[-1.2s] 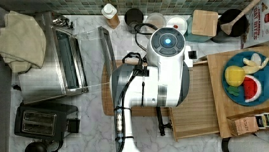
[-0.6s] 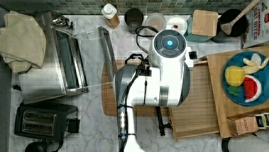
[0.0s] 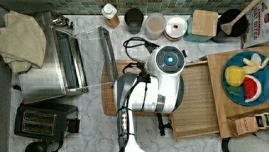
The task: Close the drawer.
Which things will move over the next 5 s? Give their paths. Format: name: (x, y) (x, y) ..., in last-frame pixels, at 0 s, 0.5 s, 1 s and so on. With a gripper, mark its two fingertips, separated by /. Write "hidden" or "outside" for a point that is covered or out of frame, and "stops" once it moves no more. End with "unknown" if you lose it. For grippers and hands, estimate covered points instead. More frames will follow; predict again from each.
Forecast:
wooden drawer with black handle: (192, 100) (192, 100) (192, 100) (192, 100) (192, 100) (192, 100) (192, 100) (195, 100) (204, 98) (219, 96) (234, 94)
robot gripper: (161, 82)/(162, 86) (149, 88)/(151, 91) (141, 99)/(144, 101) (139, 106)/(142, 109) (140, 111)/(144, 114) (141, 117)/(145, 119) (147, 118)/(150, 121) (154, 117)/(157, 119) (163, 116)/(166, 119) (178, 116)/(182, 119) (194, 116)/(197, 119)

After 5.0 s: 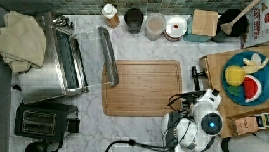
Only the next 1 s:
robot gripper: (194, 116)/(197, 119) (195, 113)/(198, 115) (195, 111)/(199, 113)

